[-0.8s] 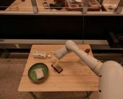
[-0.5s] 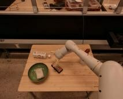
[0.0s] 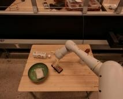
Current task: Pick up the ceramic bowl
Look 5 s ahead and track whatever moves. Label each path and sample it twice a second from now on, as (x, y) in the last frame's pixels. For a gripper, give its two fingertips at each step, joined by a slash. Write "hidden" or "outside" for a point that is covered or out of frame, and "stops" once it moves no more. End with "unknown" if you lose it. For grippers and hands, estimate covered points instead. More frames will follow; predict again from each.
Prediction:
robot's right gripper: (53, 65)/(48, 54) (53, 65)/(48, 54) (53, 65)/(48, 54) (53, 65)/(47, 54) (54, 66)/(46, 57) (55, 65)/(46, 59) (54, 67)/(44, 62) (51, 69)/(40, 67) (49, 69)/(41, 68) (50, 70)/(42, 68) (50, 71)/(43, 70)

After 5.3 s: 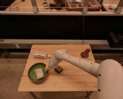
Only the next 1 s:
green ceramic bowl with sponge: (38, 73) (38, 72) (35, 66)
robot's right gripper: (49, 71)/(44, 70) (47, 71)/(46, 70) (45, 66)/(44, 66)

